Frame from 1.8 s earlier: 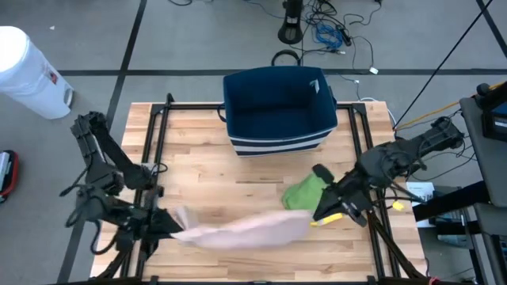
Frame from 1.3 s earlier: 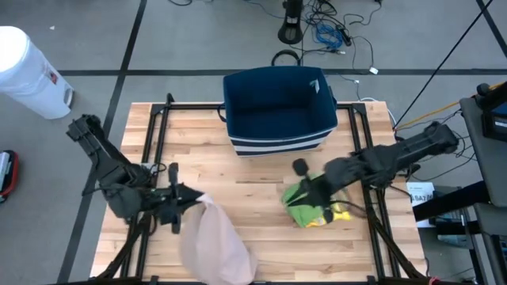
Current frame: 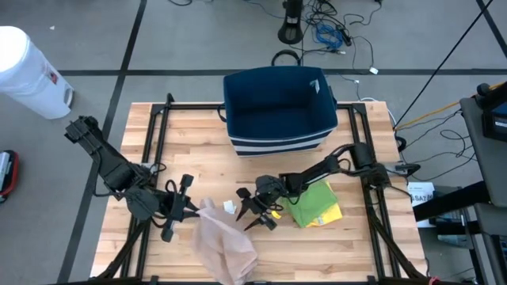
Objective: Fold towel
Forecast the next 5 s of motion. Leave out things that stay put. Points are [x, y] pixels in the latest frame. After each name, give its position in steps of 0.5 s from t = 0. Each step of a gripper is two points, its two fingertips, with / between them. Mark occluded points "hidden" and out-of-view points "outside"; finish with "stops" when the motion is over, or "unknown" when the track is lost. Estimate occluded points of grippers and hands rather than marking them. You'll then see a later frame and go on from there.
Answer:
robot's left gripper: [206, 215]/[206, 215] [206, 214]/[206, 214] [205, 213]/[205, 213] [208, 210]/[208, 210] [224, 209]/[224, 209] [231, 206]/[231, 206] [231, 199]/[231, 199] [233, 192]/[233, 192] [232, 192]/[232, 192] [230, 195]/[230, 195] [227, 201]/[227, 201]
robot's right gripper: [243, 230]/[236, 221] [242, 226]/[242, 226] [257, 214]/[257, 213] [238, 212]/[232, 202] [231, 212]/[225, 202] [234, 216]/[228, 208] [250, 230]/[243, 225] [253, 233]/[249, 230] [249, 228]/[245, 224] [252, 221]/[249, 217] [250, 205]/[248, 201]

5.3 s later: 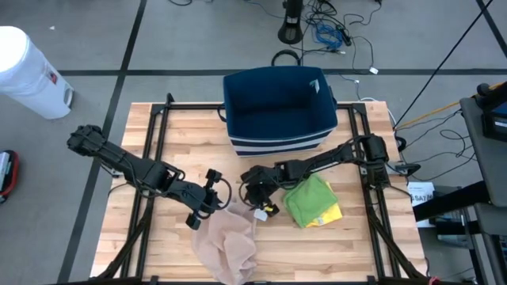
pink towel: [226, 241] [226, 241] [225, 241] [225, 241] [229, 238] [244, 233] [252, 223] [254, 218] [252, 216] [250, 215] [252, 208]
robot's left gripper: [225, 205]/[225, 205] [225, 205]/[225, 205] [224, 206]/[224, 206] [223, 205]/[223, 205] [218, 204]/[218, 204] [217, 201]/[217, 201] [199, 207]/[199, 207] [197, 208]/[197, 208] [191, 214]/[191, 214] [211, 169]/[211, 169] [224, 155]/[224, 155]
robot's right gripper: [249, 209]/[244, 201] [248, 206]/[244, 198] [249, 213]/[244, 207] [249, 208]/[249, 208] [262, 207]/[262, 207] [302, 208]/[302, 208] [326, 199]/[326, 199] [337, 208]/[337, 208] [338, 213]/[338, 213] [296, 175]/[296, 175] [286, 151]/[286, 151]

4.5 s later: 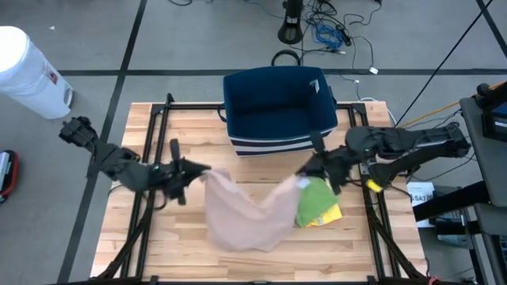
pink towel: [250, 215] [252, 208] [254, 201] [255, 196] stops
robot's left gripper: [211, 169]/[211, 169] [224, 155]/[224, 155] [226, 154]/[226, 159] [226, 185]/[225, 192] [236, 219]/[233, 225] [245, 227]/[242, 233] [252, 220]/[250, 226] [253, 220]/[251, 226] [253, 220]/[251, 226] [251, 220]/[248, 226] [232, 219]/[229, 225]
robot's right gripper: [296, 175]/[296, 175] [286, 151]/[286, 151] [294, 151]/[292, 141] [287, 196]/[281, 187] [280, 234]/[273, 226] [278, 234]/[272, 227] [276, 228]/[276, 228] [282, 219]/[281, 217] [288, 241]/[284, 236] [287, 240]/[284, 237] [296, 235]/[296, 235]

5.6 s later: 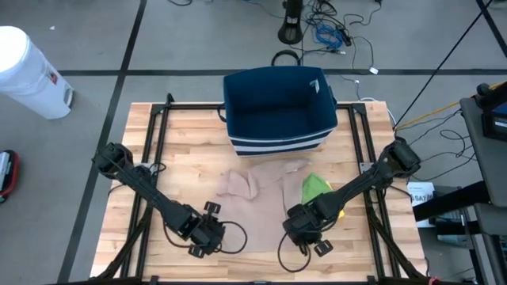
robot's left gripper: [218, 227]/[216, 234] [218, 235]/[216, 241] [221, 231]/[219, 238] [225, 223]/[223, 229] [227, 221]/[226, 227] stops
robot's right gripper: [306, 241]/[305, 240] [273, 248]/[267, 241] [257, 240]/[253, 233] [249, 239]/[245, 233] [245, 237]/[241, 231] [247, 230]/[243, 225] [246, 227]/[246, 227] [249, 219]/[249, 219] [257, 224]/[253, 217] [265, 242]/[259, 236] [263, 242]/[258, 237]

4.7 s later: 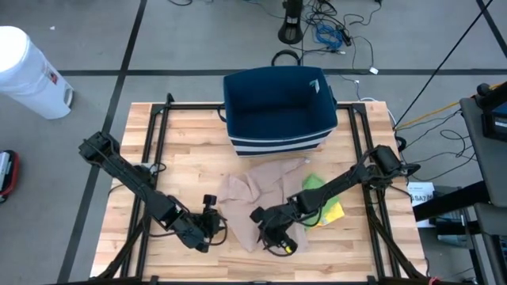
robot's left gripper: [228, 221]/[226, 228] [234, 226]/[232, 232] [235, 233]/[233, 239] [240, 226]/[236, 235] [243, 218]/[241, 225] [241, 223]/[241, 223] [236, 221]/[236, 221] [243, 205]/[242, 211] [239, 214]/[237, 221] [231, 231]/[230, 238] [234, 231]/[233, 238]
robot's right gripper: [262, 248]/[257, 242] [262, 238]/[259, 233] [261, 232]/[261, 232] [263, 225]/[263, 225] [263, 220]/[263, 220] [270, 216]/[270, 216] [270, 215]/[270, 215] [275, 216]/[274, 213] [272, 222]/[271, 219] [268, 225]/[266, 223] [267, 226]/[265, 222]

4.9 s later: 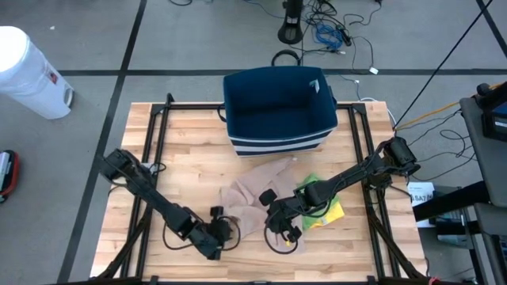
robot's left gripper: [233, 232]/[232, 239] [238, 223]/[239, 233] [242, 222]/[242, 224] [238, 227]/[238, 227] [227, 228]/[227, 228] [225, 238]/[224, 246] [225, 235]/[224, 245] [231, 229]/[231, 237] [223, 231]/[223, 231] [217, 228]/[217, 228] [217, 230]/[217, 231]
robot's right gripper: [267, 225]/[265, 222] [268, 226]/[265, 221] [268, 226]/[265, 221] [269, 227]/[266, 222] [269, 227]/[267, 222] [270, 226]/[268, 222] [271, 226]/[269, 222] [272, 226]/[269, 221] [273, 226]/[270, 221] [280, 233]/[277, 229] [288, 245]/[284, 241]

